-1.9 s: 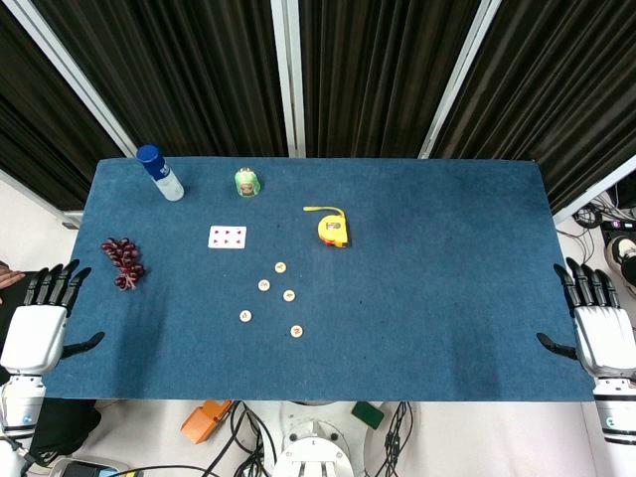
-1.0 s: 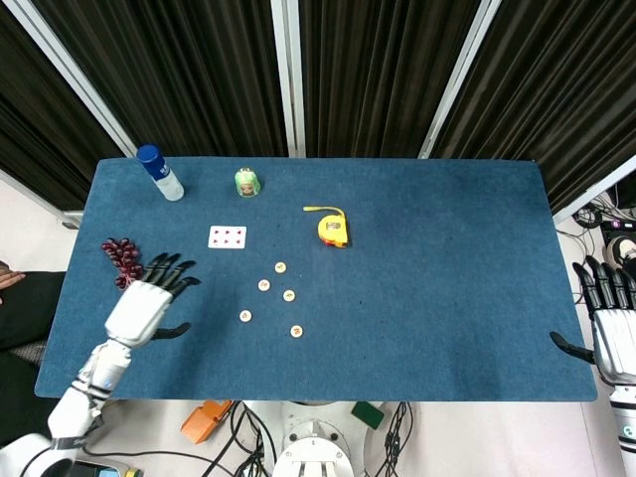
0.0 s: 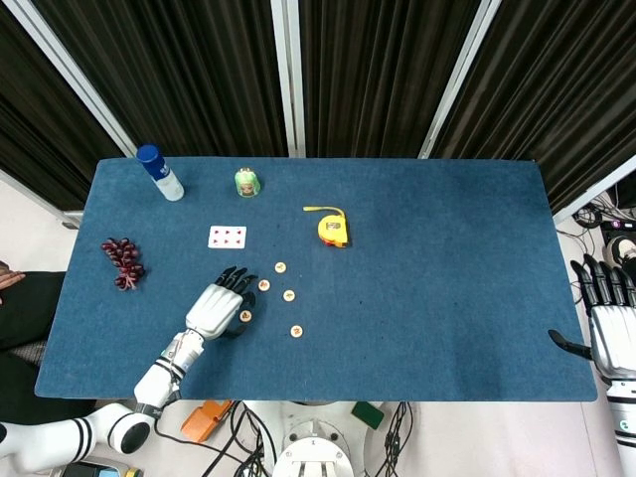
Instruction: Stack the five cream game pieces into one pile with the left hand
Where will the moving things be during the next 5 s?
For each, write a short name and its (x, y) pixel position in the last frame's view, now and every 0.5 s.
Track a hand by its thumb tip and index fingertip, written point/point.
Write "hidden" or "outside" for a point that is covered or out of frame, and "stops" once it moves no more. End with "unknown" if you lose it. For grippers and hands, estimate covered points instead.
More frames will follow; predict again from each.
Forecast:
cream round game piece: (245, 316) (245, 316) (244, 315) (257, 295) (266, 283) (265, 284) (264, 284) hidden hidden hidden hidden
left robot hand: (243, 327)/(252, 304) (243, 325)/(250, 307) (241, 323)/(247, 307) (254, 304)/(259, 287) (263, 293)/(268, 275) (262, 293)/(267, 276) (261, 293)/(266, 276) (273, 296)/(280, 275) (291, 305)/(300, 281) (287, 304)/(293, 287) (285, 303)/(290, 288)
right robot hand: (550, 331)/(571, 261) (549, 331)/(571, 261) (549, 331)/(570, 261) (550, 332)/(572, 262) (554, 335)/(577, 265) (555, 335)/(580, 266) (555, 335)/(581, 266) (555, 335)/(581, 266) (558, 337)/(586, 268) stops

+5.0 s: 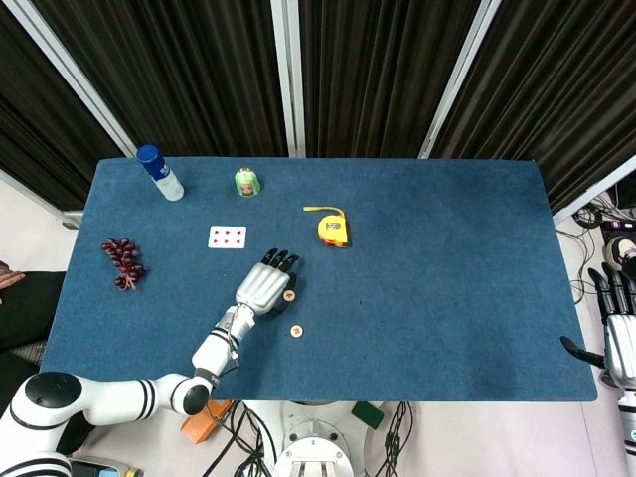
cream round game piece: (289, 295) (286, 285) (270, 283) (265, 283) (264, 283) (264, 283) hidden (264, 283) stops
cream round game piece: hidden hidden (280, 267) (280, 267) (280, 267) (280, 267) (280, 267) (280, 267) (280, 267) (282, 265) (269, 276)
left robot hand: (285, 303)/(290, 288) (283, 293)/(287, 277) (268, 291)/(271, 275) (263, 291)/(266, 274) (262, 291)/(265, 274) (262, 292)/(265, 273) (284, 279)/(285, 262) (280, 277)/(280, 260) (279, 276)/(280, 259) (281, 274)/(282, 257) (268, 285)/(270, 268)

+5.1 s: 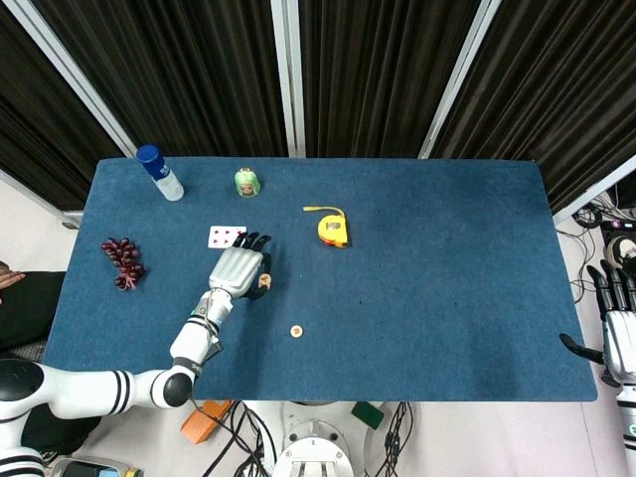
cream round game piece: (296, 331) (296, 331) (296, 331) (296, 331) (296, 331) (296, 331) (296, 331) (296, 331) (295, 333) (284, 297) (264, 277)
left robot hand: (264, 288)/(266, 271) (264, 290)/(266, 273) (262, 290)/(263, 273) (264, 290)/(265, 274) (263, 292)/(266, 271) (284, 321)/(294, 298) (288, 337)/(300, 314) (292, 339)/(301, 323) (291, 341)/(300, 324) (280, 306)/(285, 289) (262, 286)/(265, 269)

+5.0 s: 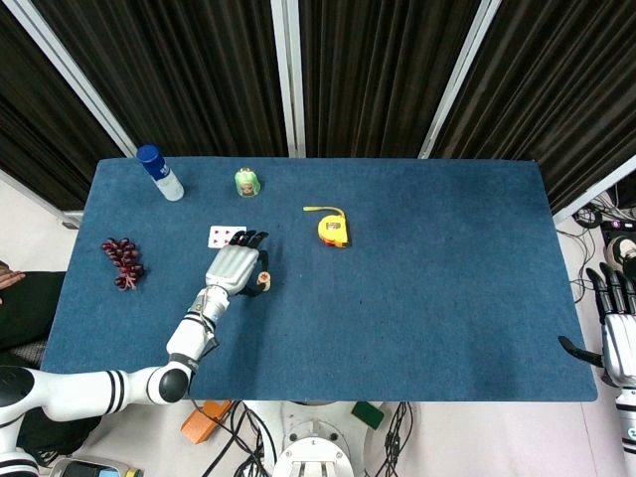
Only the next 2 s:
left robot hand: (262, 286)/(265, 269) (259, 288)/(262, 271) (259, 287)/(262, 270) (253, 286)/(256, 265) (234, 280)/(237, 241)

